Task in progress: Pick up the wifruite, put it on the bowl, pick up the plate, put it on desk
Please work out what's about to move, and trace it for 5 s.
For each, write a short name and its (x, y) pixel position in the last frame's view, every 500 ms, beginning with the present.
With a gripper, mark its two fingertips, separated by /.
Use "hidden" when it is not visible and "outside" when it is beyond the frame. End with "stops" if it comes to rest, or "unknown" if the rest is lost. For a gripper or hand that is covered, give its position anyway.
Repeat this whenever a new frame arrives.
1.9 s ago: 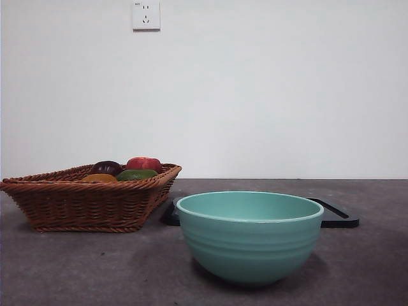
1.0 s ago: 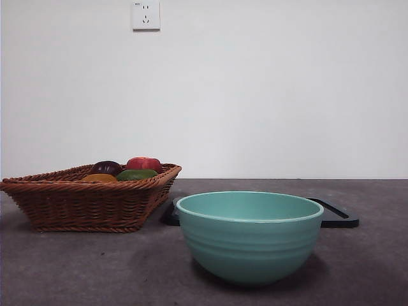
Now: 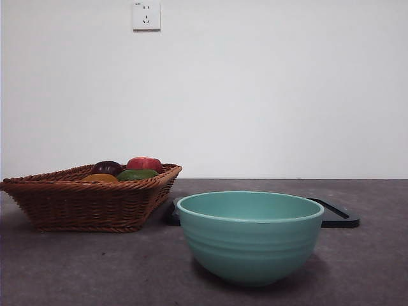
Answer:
orange fruit: (99, 191) (99, 191) (99, 191) (99, 191) (99, 191) (99, 191) (99, 191) (99, 191) (91, 191) (87, 165) (131, 104)
left gripper: outside outside outside outside (61, 14)/(124, 0) (56, 74)/(119, 62) (71, 159)/(131, 156) (68, 198)/(124, 197) (74, 199)/(108, 198) (75, 172)/(110, 172) (112, 109)/(162, 110)

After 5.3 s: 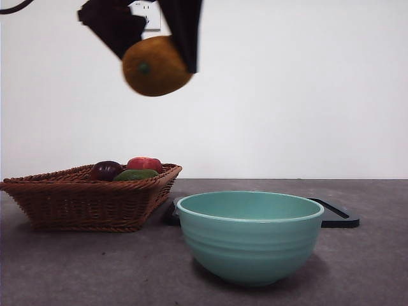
orange fruit: (157, 66) (223, 116) (251, 196) (257, 233) (261, 242) stops
left gripper: (135, 71)/(193, 73) (198, 121)/(265, 123) (226, 200)/(290, 206) (225, 235)/(293, 243) (221, 201)/(303, 201) outside outside outside outside outside outside
right gripper: outside outside outside outside outside outside outside outside outside (329, 119)/(392, 142) (300, 205)/(359, 220)

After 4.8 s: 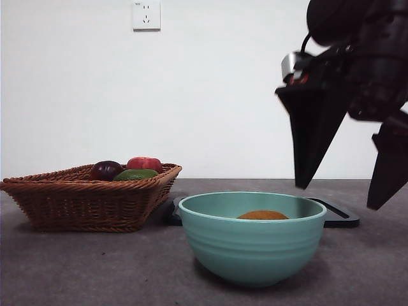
orange fruit: (263, 243) (263, 243) (260, 239) hidden (254, 188) hidden hidden hidden hidden hidden hidden
teal bowl: (252, 238) (252, 238) (247, 230) (235, 183) (250, 188) (249, 194) stops
right gripper: (301, 188)/(372, 209) (299, 224)/(341, 233) (289, 219)/(296, 220) (272, 170)/(277, 171) (277, 180)/(281, 181) (273, 186)/(278, 186) (272, 98)/(316, 105) (330, 2)/(369, 20) outside outside outside

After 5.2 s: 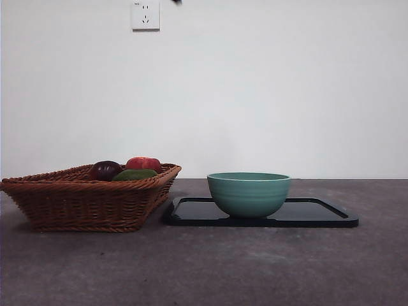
orange fruit: hidden hidden hidden hidden hidden hidden (247, 172) (242, 90) (198, 29) (105, 29) (76, 85)
left gripper: (179, 4)/(249, 0) (201, 98)/(267, 79) (213, 152)/(272, 142) (222, 175)/(274, 169) (228, 190)/(273, 187) (230, 192)/(271, 190) (230, 178)/(266, 175) (225, 100)/(265, 93) (179, 39)/(221, 32) (85, 35)/(131, 37) (58, 92)/(102, 97)

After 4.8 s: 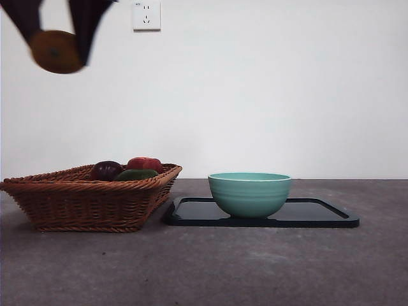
orange fruit: (57, 52) (98, 126) (104, 188) (107, 190) stops
left gripper: (40, 59)/(85, 65) (80, 132)/(122, 136) (85, 191)/(126, 195) (83, 190)/(129, 193) (72, 180)/(131, 185) outside outside outside outside outside outside
right gripper: outside outside outside outside outside outside outside outside (335, 1)/(403, 46) (267, 91)/(327, 116) (256, 162)/(313, 175)

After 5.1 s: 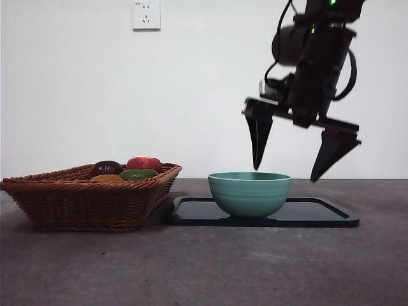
teal bowl: (249, 194) (251, 189) (262, 167) (273, 171) (276, 231) (273, 244) stops
right gripper: (256, 170)/(313, 182) (282, 193)/(296, 196) (295, 169)/(299, 170) (310, 172)/(316, 173) (316, 231)/(324, 232) (300, 200)/(330, 209) (278, 119)/(346, 144) outside outside outside outside

